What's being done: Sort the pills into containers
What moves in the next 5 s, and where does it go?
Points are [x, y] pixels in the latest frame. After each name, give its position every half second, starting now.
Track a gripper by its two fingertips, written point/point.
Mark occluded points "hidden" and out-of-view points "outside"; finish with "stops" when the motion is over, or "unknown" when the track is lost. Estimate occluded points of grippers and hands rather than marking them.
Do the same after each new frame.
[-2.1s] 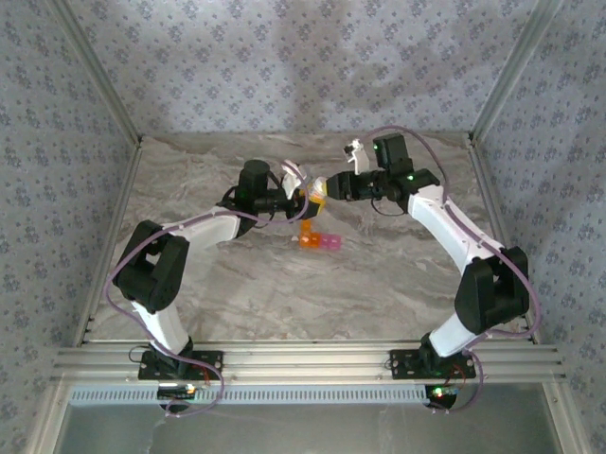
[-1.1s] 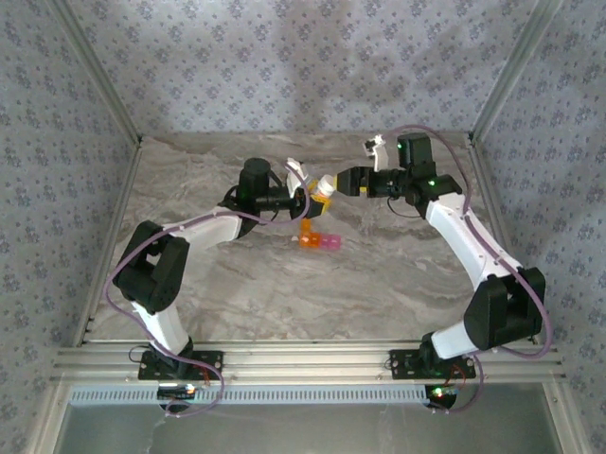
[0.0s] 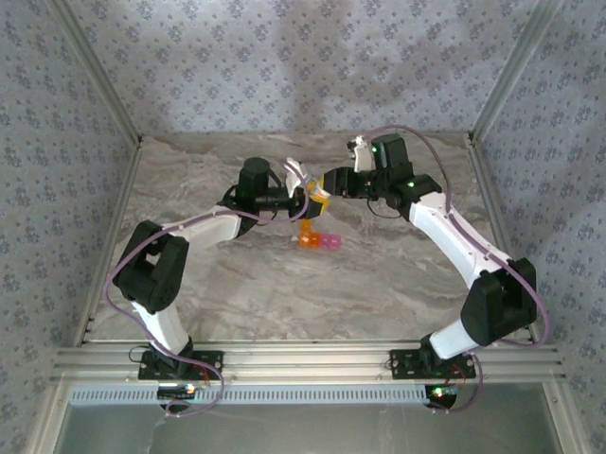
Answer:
white pill bottle with orange label: [322, 188] [337, 191] [366, 207] [379, 212] [379, 216] [379, 217] [379, 217] hidden hidden hidden hidden
robot's left gripper: [325, 192]/[329, 202] [310, 183]/[326, 207] [282, 173]/[306, 196] [239, 171]/[270, 181] [215, 167]/[250, 167] [223, 178]/[255, 176] [237, 186]/[264, 182] [267, 189]/[267, 189] [285, 201]/[285, 201] [295, 205]/[295, 205] [301, 212]/[301, 212]
robot's right gripper: [322, 183]/[331, 184] [337, 182]/[347, 183] [370, 196]/[380, 198] [380, 202]/[391, 203] [377, 206]/[388, 207] [370, 209]/[393, 211] [351, 187]/[374, 188] [334, 221]/[356, 221] [330, 237]/[352, 236] stops

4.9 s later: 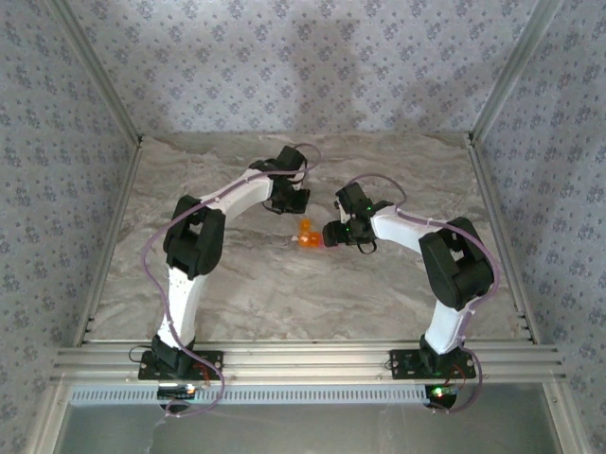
robot's left gripper: [300, 211]/[300, 211] [301, 220]/[301, 220] [306, 225]/[306, 225] [304, 234]/[304, 234] [304, 237]/[304, 237] [304, 241]/[304, 241] [304, 241]/[304, 241] [304, 242]/[304, 242] [299, 218]/[308, 220] [246, 183]/[280, 188] [195, 187]/[232, 193]
robot's right gripper: [330, 240]/[351, 238] [330, 239]/[351, 237] [330, 239]/[350, 238] [330, 239]/[351, 238] [330, 239]/[350, 238] [330, 239]/[350, 238] [330, 239]/[350, 238] [330, 239]/[350, 238] [329, 235]/[350, 235] [337, 194]/[361, 195] [390, 177]/[424, 186]

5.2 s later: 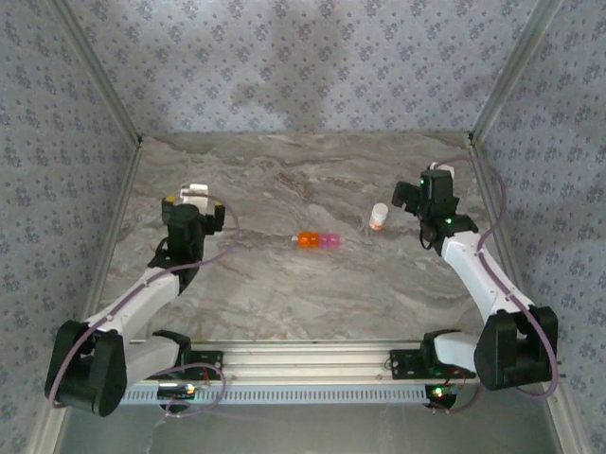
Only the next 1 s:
robot's left gripper: [178, 198]/[214, 201] [171, 224]/[204, 224] [178, 219]/[209, 219]
robot's right gripper: [404, 189]/[439, 199] [421, 210]/[454, 219] [414, 221]/[447, 227]

